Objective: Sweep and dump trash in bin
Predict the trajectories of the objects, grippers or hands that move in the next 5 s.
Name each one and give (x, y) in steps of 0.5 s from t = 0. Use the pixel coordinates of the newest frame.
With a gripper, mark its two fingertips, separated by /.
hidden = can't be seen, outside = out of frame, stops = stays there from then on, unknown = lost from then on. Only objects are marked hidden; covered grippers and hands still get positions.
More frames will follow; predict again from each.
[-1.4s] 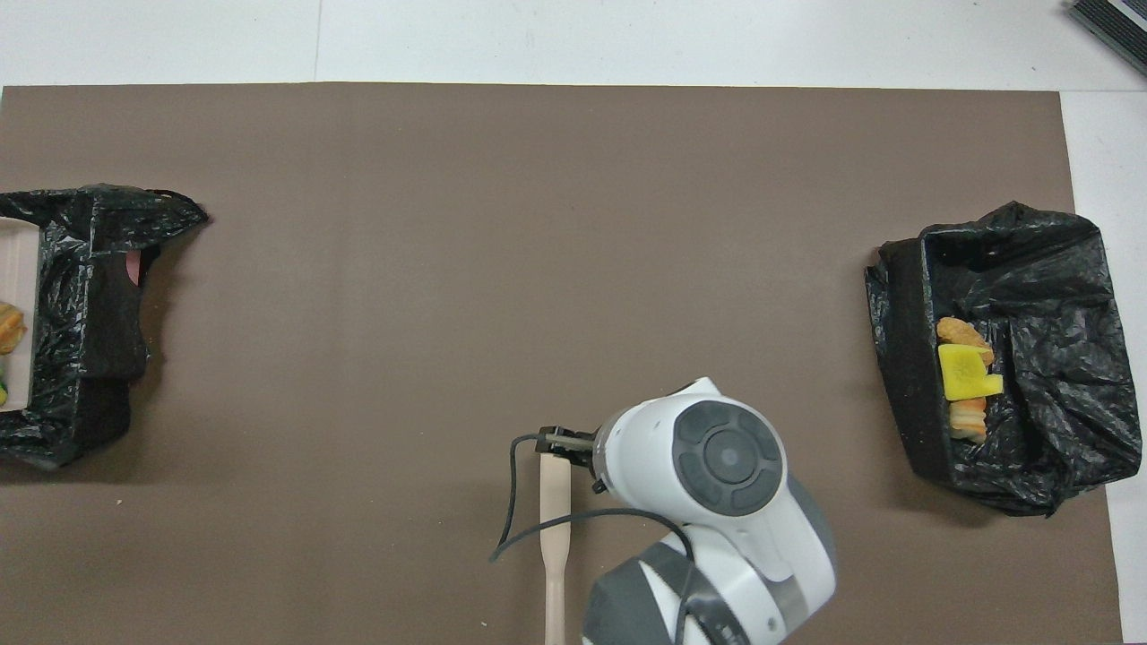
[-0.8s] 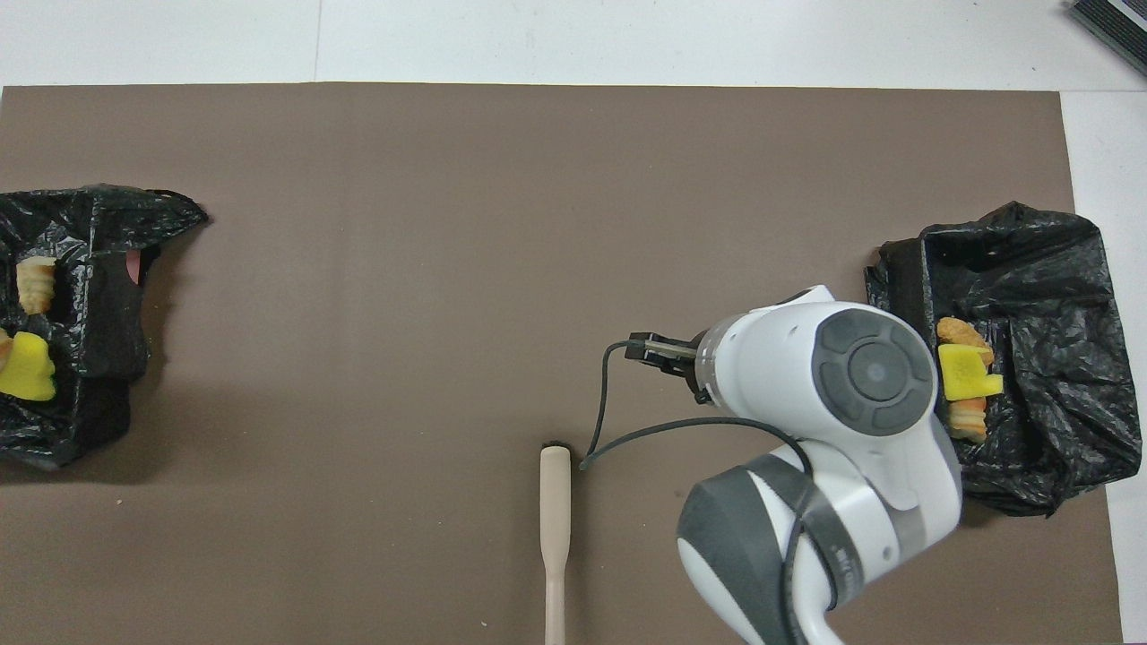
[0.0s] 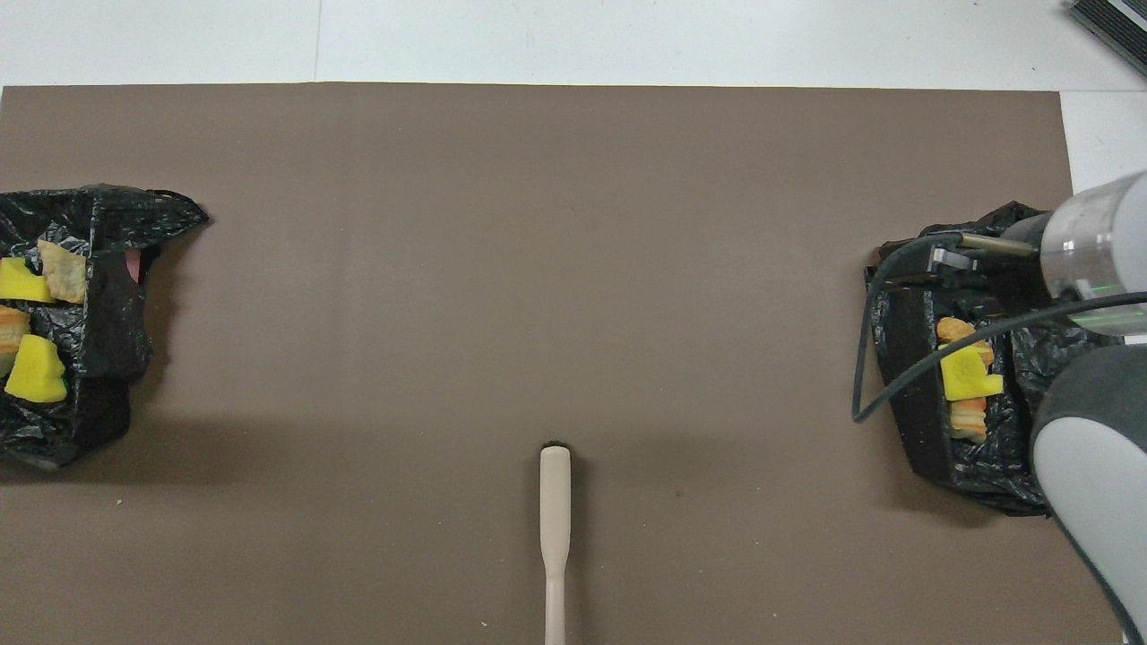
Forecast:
beige dustpan: hidden (7, 308) (92, 260) (251, 253) (420, 253) (526, 266) (548, 270) stops
robot's left gripper: outside outside outside (198, 354)/(171, 347) (408, 355)/(382, 353) (538, 350)/(516, 350) (568, 349)/(537, 352) (518, 304)/(451, 323) (427, 241)/(357, 263) (269, 227)/(192, 237) (142, 261)/(53, 260)
robot's right gripper: (979, 302)/(883, 280) (1096, 319)/(985, 301) (1088, 317)/(980, 297) (1080, 316)/(972, 298) (1092, 310)/(985, 303) (1091, 310)/(984, 302) (1082, 311)/(976, 304) stops

